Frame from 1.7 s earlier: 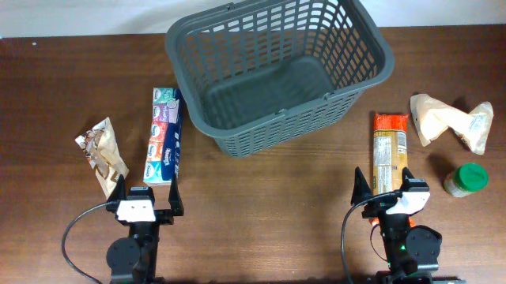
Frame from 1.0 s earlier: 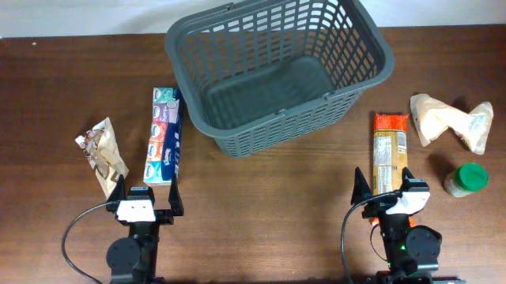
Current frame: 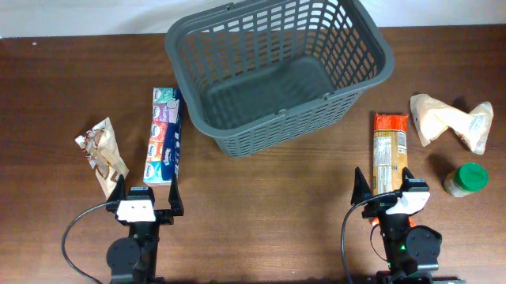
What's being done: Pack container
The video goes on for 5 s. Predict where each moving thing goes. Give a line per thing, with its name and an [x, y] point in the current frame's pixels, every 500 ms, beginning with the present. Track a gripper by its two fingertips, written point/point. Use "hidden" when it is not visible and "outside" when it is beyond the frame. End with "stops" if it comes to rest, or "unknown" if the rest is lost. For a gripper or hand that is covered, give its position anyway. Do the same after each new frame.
robot's left gripper: [127, 177]/[171, 176] [133, 175]/[177, 177] [204, 190]/[231, 223] [203, 193]/[231, 242] [172, 182]/[217, 240] [160, 158]/[207, 205] [143, 146]/[198, 192] [190, 146]/[233, 187] [244, 170]/[291, 197] [236, 168]/[286, 191] [237, 168]/[285, 190]
robot's right gripper: [361, 170]/[401, 169] [361, 170]/[401, 169] [346, 175]/[379, 170] [329, 193]/[356, 172] [349, 189]/[388, 171] [370, 158]/[416, 147] [367, 129]/[413, 127] [361, 117]/[405, 113] [370, 103]/[417, 101] [360, 27]/[404, 26] [335, 55]/[341, 54]

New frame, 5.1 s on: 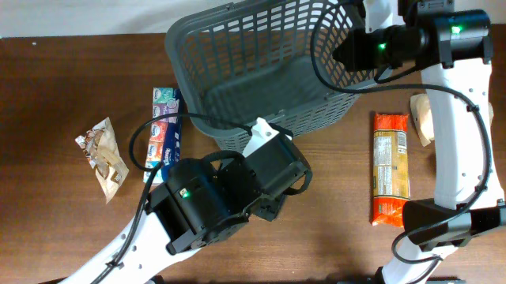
robot's left gripper: [247, 172]/[277, 185] [273, 169]/[273, 169] [281, 174]/[281, 174] [270, 163]/[270, 163] [278, 155]/[278, 155] [274, 152]/[274, 152] [257, 142]/[257, 142] [228, 134]/[228, 134] [224, 131]/[224, 131] [172, 132]/[172, 132] [85, 194]/[89, 193]
robot's right gripper: [337, 56]/[338, 55] [360, 55]/[360, 55] [361, 59]/[361, 59] [352, 69]/[352, 69] [351, 73]/[351, 73] [354, 82]/[354, 82] [355, 89]/[355, 89] [336, 99]/[336, 99] [338, 92]/[338, 92] [392, 58]/[399, 57] [463, 67]/[474, 69]

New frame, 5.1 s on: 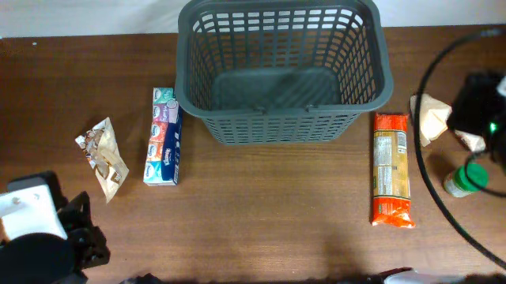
robot's left gripper: [79, 198]/[86, 197] [32, 203]/[104, 189] [25, 203]/[98, 188] [35, 203]/[106, 190] stops
robot's right gripper: [473, 79]/[483, 81] [473, 158]/outside [441, 160]/[491, 187] [453, 172]/[489, 203] [474, 149]/[504, 183] [469, 154]/[497, 186] [465, 156]/[493, 187] [453, 166]/[480, 196] [443, 170]/[468, 199] [443, 169]/[467, 197] [448, 175]/[464, 193]

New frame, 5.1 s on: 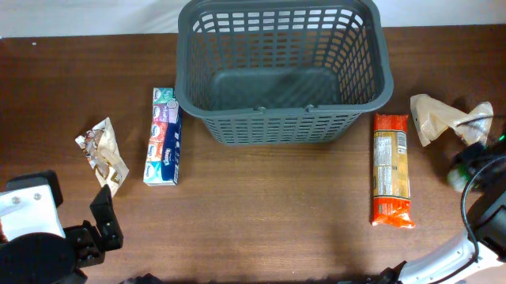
green-lidded jar: [468, 175] hidden hidden hidden [300, 81] [300, 82] [299, 86] [298, 90] stops
robot's right gripper: [457, 166]/[473, 185] outside outside [284, 64]/[306, 61] [289, 83]/[310, 80] [289, 89]/[311, 86] [290, 98]/[311, 94] [287, 99]/[315, 94] [286, 92]/[316, 85] [379, 5]/[428, 9] outside

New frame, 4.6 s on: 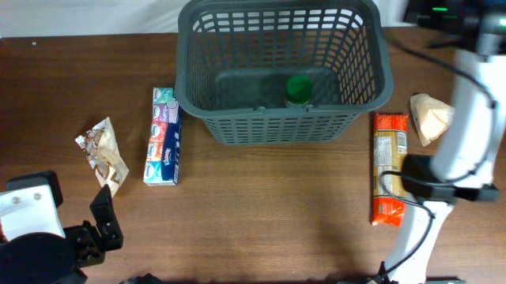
plain beige plastic pouch: [451, 122] [451, 122] [451, 122] [451, 122] [451, 122] [451, 123] [450, 123] [449, 124] [454, 104] [470, 48] [428, 17]
robot's right gripper: [425, 5]/[475, 17] outside [468, 61]/[476, 99] [459, 89]/[459, 124] [456, 104]/[455, 136] [450, 118]/[450, 148] [450, 117]/[452, 147] [449, 121]/[452, 150] [450, 134]/[450, 134] [467, 84]/[467, 84] outside

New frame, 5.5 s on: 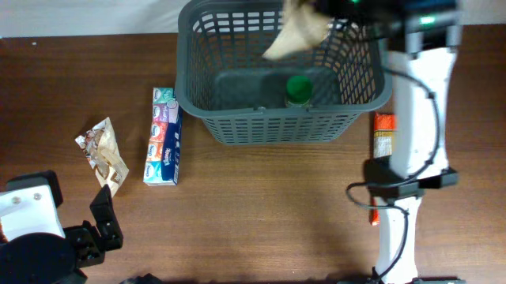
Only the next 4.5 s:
plain beige plastic pouch: [300, 24] [308, 58] [317, 81] stops
robot's right gripper: [294, 3]/[294, 3] [309, 50]/[309, 50] [310, 64]/[333, 62] [318, 8]/[360, 8] [446, 18]/[500, 32] [423, 85]/[472, 93] [410, 128]/[456, 136] [384, 156]/[422, 160] [378, 162]/[414, 168] [376, 161]/[411, 168]

